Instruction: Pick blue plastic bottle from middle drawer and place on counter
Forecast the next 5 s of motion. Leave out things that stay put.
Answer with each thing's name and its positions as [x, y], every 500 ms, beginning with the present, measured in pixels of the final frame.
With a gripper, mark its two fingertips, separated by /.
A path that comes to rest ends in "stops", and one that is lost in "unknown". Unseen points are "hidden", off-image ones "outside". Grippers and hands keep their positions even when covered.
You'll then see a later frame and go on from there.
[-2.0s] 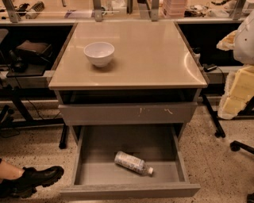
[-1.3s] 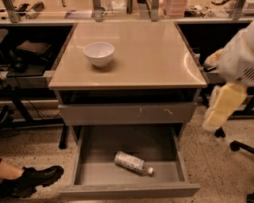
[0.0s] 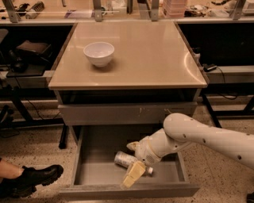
clear plastic bottle with blue-white label: [133, 163] [133, 163] [133, 163] [133, 163] [133, 163] [133, 163] [133, 163] [133, 163] [121, 177] stops
gripper with yellow fingers: [124, 187]/[128, 146] [122, 185]/[132, 148] [125, 178]/[140, 153] [123, 172]/[141, 149] [119, 175]/[137, 152] [113, 177]/[132, 155] [110, 174]/[129, 153] [107, 172]/[127, 152] [106, 173]/[127, 155] [103, 178]/[124, 160] [103, 177]/[123, 160]

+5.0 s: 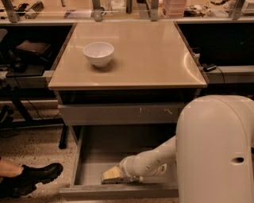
gripper with yellow fingers: [103, 177]/[123, 160] [103, 177]/[123, 160] [102, 183]/[123, 160] [100, 187]/[123, 159] [99, 184]/[123, 158] [100, 182]/[125, 157] [102, 180]/[127, 156] [109, 182]/[135, 155] [111, 184]/[137, 157] [112, 184]/[138, 159] [114, 181]/[133, 161]

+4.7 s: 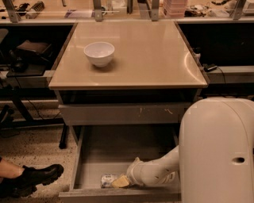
clear plastic bottle with blue-white label: [120, 181] [126, 175] [127, 174] [129, 173] [129, 165] [129, 155] [129, 152] [135, 145] [143, 136] [147, 132] [159, 117]
gripper with yellow fingers: [112, 184]/[137, 159] [115, 179]/[130, 163] [117, 177]/[127, 165] [118, 176]/[129, 163] [119, 168]/[129, 155] [120, 159]/[129, 146] [120, 155]/[129, 142] [125, 148]/[135, 135] [132, 140]/[143, 125] [135, 135]/[147, 121] [145, 121]/[160, 105]

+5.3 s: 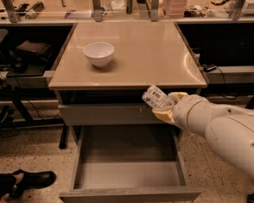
clear plastic bottle with blue-white label: [168, 107] [171, 91] [177, 56] [174, 41] [170, 27] [175, 14] [183, 2] [181, 26] [183, 33] [175, 41] [161, 54]
gripper with yellow fingers: [153, 110]/[169, 95] [155, 96]/[172, 79] [162, 60]/[178, 42] [158, 47]/[175, 28] [155, 34]/[173, 13] [160, 20]/[176, 3] [166, 6]/[179, 0] [167, 30]/[180, 18] [169, 37]/[181, 24] [162, 44]/[173, 31] [149, 57]/[159, 46]

